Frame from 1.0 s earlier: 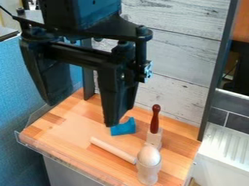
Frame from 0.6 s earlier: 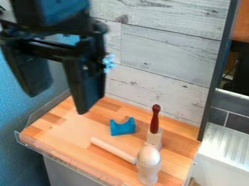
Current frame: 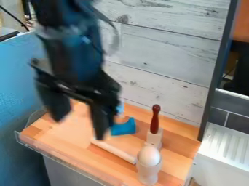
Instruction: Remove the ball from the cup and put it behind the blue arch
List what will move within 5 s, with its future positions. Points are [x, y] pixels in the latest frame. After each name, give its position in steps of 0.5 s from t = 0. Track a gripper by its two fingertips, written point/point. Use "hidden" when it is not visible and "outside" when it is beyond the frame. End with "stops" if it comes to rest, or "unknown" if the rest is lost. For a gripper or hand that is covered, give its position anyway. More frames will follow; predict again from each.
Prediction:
wooden ball: [149, 157] [149, 157] [149, 157] [149, 157] [149, 157] [149, 157] [147, 156] [147, 145] [142, 122] [126, 93] [112, 90]
black robot gripper: [61, 120]/[102, 138] [102, 142]/[143, 158] [114, 146]/[152, 160] [126, 150]/[160, 162] [133, 151]/[164, 162] [131, 151]/[161, 161] [132, 155]/[159, 164] [134, 146]/[159, 153] [128, 123]/[153, 126] [112, 97]/[137, 95] [102, 94]/[123, 92]

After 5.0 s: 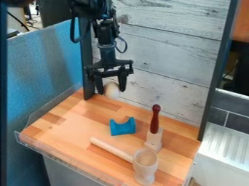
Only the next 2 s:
wooden ball: [112, 90] [107, 99] [109, 106] [111, 112] [113, 116]
black robot gripper: [102, 94]/[123, 92] [97, 103]/[117, 100] [98, 109]/[119, 107] [100, 116]/[122, 114] [101, 120]/[124, 119]

